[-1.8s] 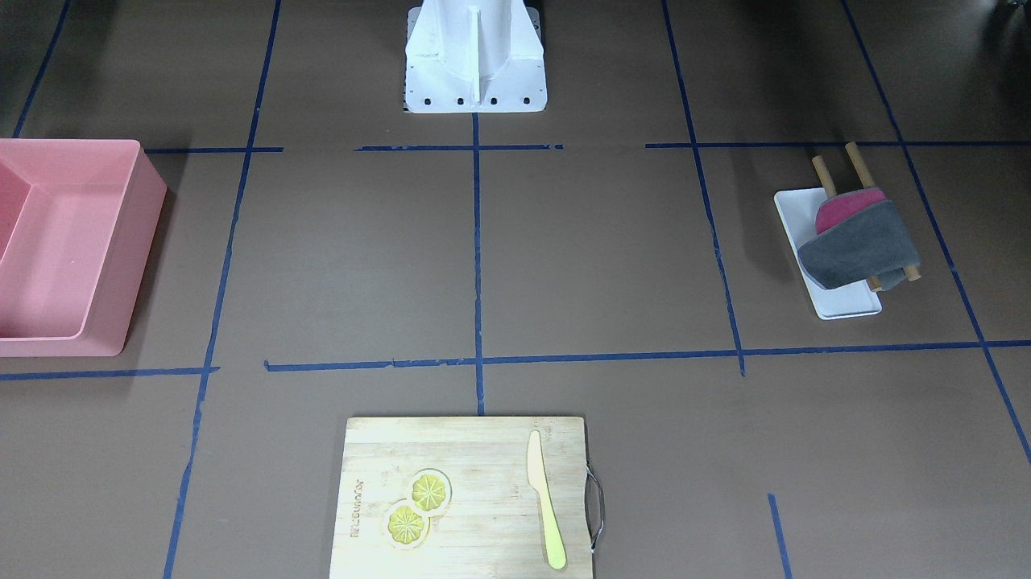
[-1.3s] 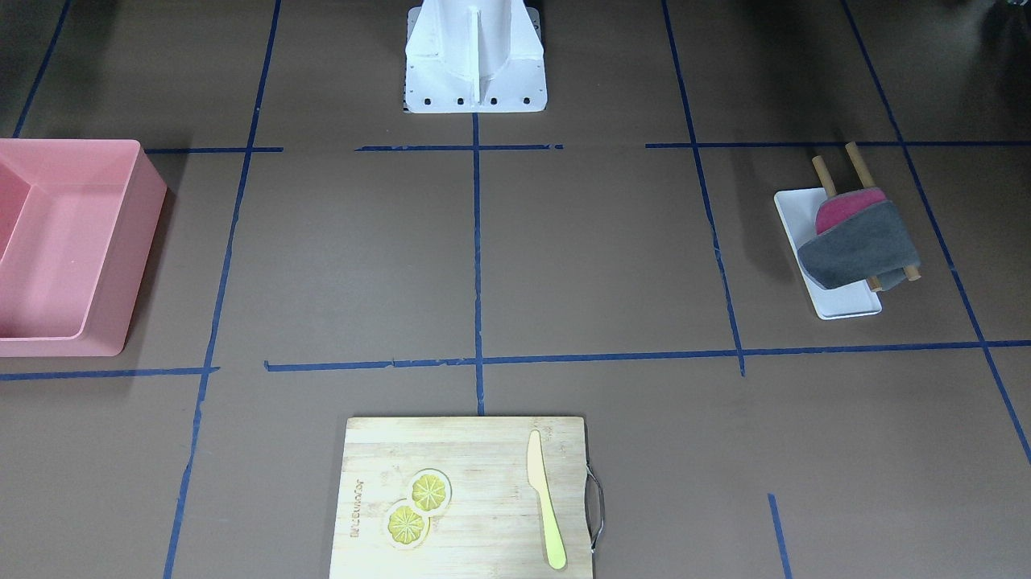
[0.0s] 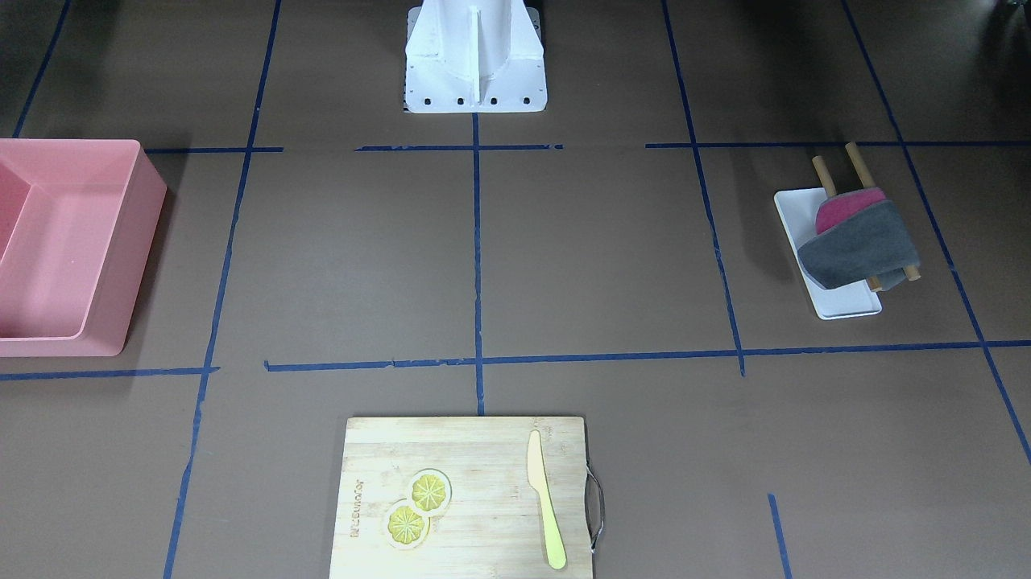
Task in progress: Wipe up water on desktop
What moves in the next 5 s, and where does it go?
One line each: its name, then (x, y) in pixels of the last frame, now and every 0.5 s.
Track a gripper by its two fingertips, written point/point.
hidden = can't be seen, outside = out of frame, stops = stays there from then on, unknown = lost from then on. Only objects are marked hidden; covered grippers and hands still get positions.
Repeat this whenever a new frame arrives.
robot's left gripper: outside outside outside (1013, 210)/(971, 208) (949, 224)/(910, 224) (925, 229)/(889, 229) (913, 232)/(890, 233) (907, 234)/(892, 234) (900, 233)/(894, 233) (891, 224)/(889, 224) (919, 216)/(918, 216)

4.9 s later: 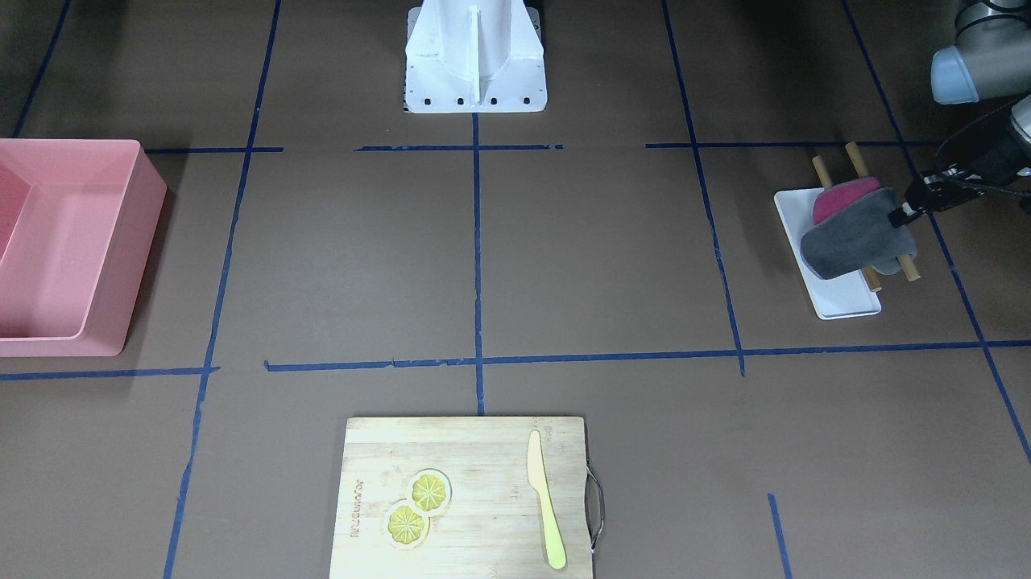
grey and pink cloth: (855, 230) (881, 228) (885, 230) (842, 241) (799, 252) (728, 251) (649, 248) (570, 244) (529, 233) (503, 218) (482, 206)
robot's left gripper: (911, 219)/(910, 219) (939, 214)/(938, 214) (950, 226)/(949, 227) (945, 216)/(944, 216) (847, 236)/(846, 237) (753, 240)/(753, 241) (670, 247)/(669, 248) (586, 235)/(585, 236) (527, 208)/(525, 209) (497, 189)/(496, 190) (487, 177)/(485, 178)
robot's right gripper: outside outside outside outside (94, 296)/(28, 320) (342, 238)/(279, 278) (449, 190)/(386, 228) (489, 170)/(427, 203) (493, 167)/(433, 199) stops

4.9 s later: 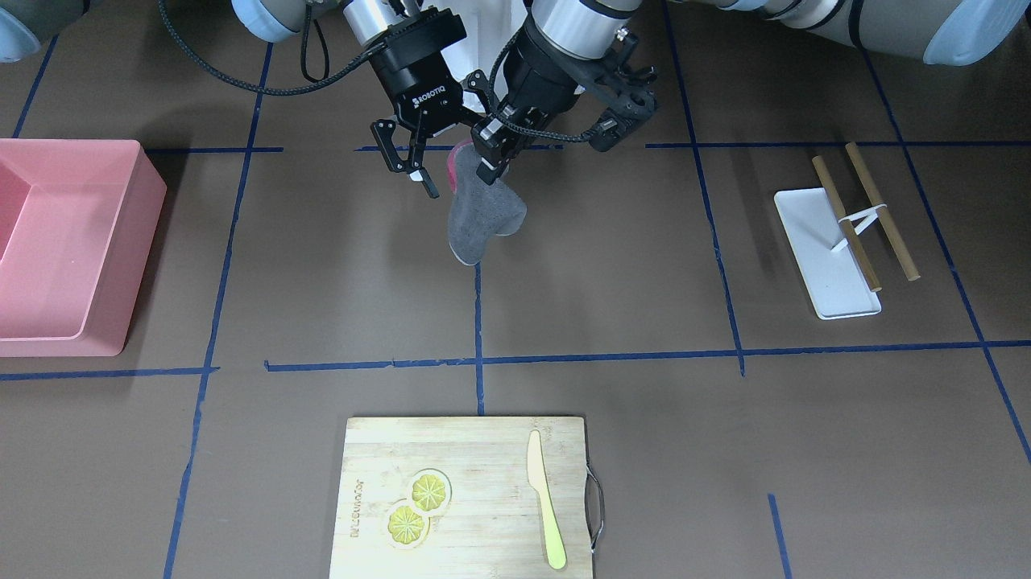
grey and pink cloth: (482, 206) (483, 207) (482, 205) (479, 200) (476, 196) (422, 213) (355, 237) (295, 261) (259, 288) (261, 289) (295, 269)
robot's left gripper: (488, 178)/(487, 179) (486, 180)/(485, 181) (489, 182)/(487, 183) (504, 169)/(476, 186) (520, 159)/(474, 186) (628, 173)/(584, 204) (770, 129)/(723, 155) (846, 90)/(793, 111) (902, 85)/(845, 103) (909, 86)/(851, 105) (913, 88)/(856, 107)
robot's right gripper: (496, 164)/(439, 196) (494, 170)/(450, 195) (476, 177)/(474, 178) (476, 175)/(475, 176) (473, 174)/(471, 175) (419, 181)/(418, 182) (335, 206)/(334, 207) (282, 242)/(280, 242) (225, 271)/(223, 271) (233, 274)/(232, 275) (302, 246)/(301, 247)

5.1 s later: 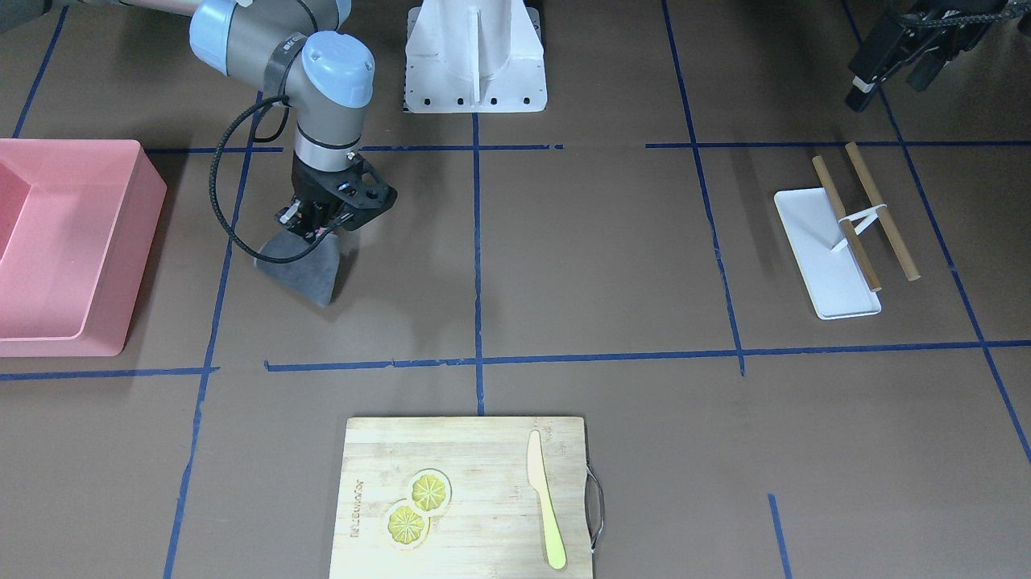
grey and pink cloth: (301, 264) (347, 219) (340, 245) (325, 280) (311, 316) (314, 313) (323, 294) (350, 229) (362, 191) (323, 195) (215, 200)
robot's left gripper: (914, 88)/(856, 107) (918, 90)/(859, 109) (918, 88)/(859, 106) (917, 86)/(859, 103) (918, 86)/(860, 104) (919, 88)/(860, 106) (919, 90)/(861, 108) (925, 90)/(866, 108) (929, 88)/(869, 106) (937, 87)/(876, 103) (1010, 93)/(936, 105)
robot's right gripper: (310, 242)/(309, 242) (359, 195)/(358, 196) (367, 181)/(366, 182) (330, 241)/(329, 242) (279, 294)/(277, 295) (255, 312)/(253, 313) (319, 264)/(318, 265) (359, 186)/(358, 186) (348, 160)/(347, 161) (267, 160)/(265, 160) (116, 158)/(114, 158)

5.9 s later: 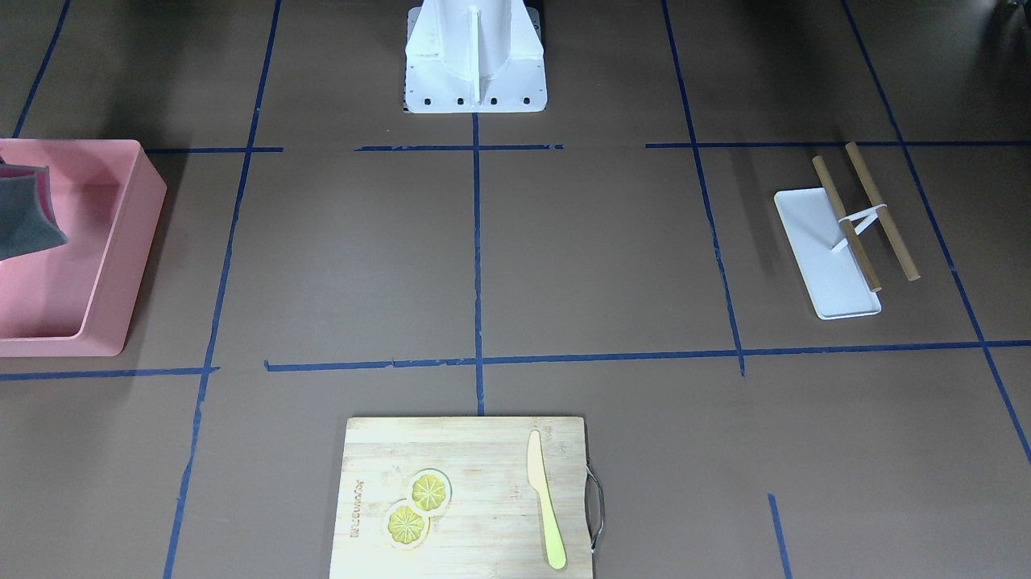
grey and pink cloth: (19, 211) (32, 238) (45, 264) stops

